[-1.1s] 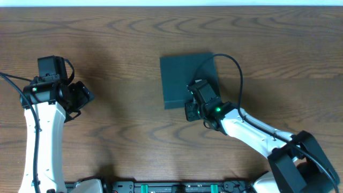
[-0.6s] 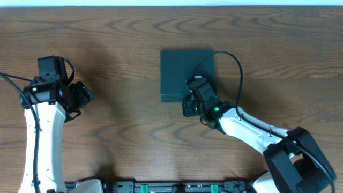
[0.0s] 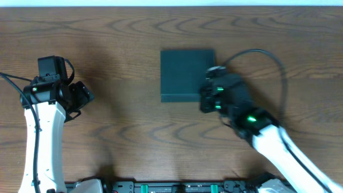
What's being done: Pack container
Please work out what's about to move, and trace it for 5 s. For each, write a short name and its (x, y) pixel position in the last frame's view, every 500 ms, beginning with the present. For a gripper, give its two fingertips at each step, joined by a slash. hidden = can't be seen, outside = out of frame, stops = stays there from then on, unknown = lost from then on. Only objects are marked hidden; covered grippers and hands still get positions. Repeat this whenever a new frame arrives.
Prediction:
robot's left gripper: (62, 111)/(86, 95) (62, 111)/(86, 95) (62, 111)/(86, 95) (62, 111)/(86, 95) (62, 111)/(86, 95) (62, 111)/(86, 95) (62, 111)/(86, 95) (65, 106)/(92, 91) (66, 68)/(103, 70) (81, 89)/(116, 95) (89, 98)/(120, 103)
robot's right gripper: (203, 90)/(203, 90) (241, 87)/(241, 87) (251, 92)/(258, 92) (254, 95)/(288, 94) (255, 98)/(289, 98) (247, 105)/(276, 105) stops

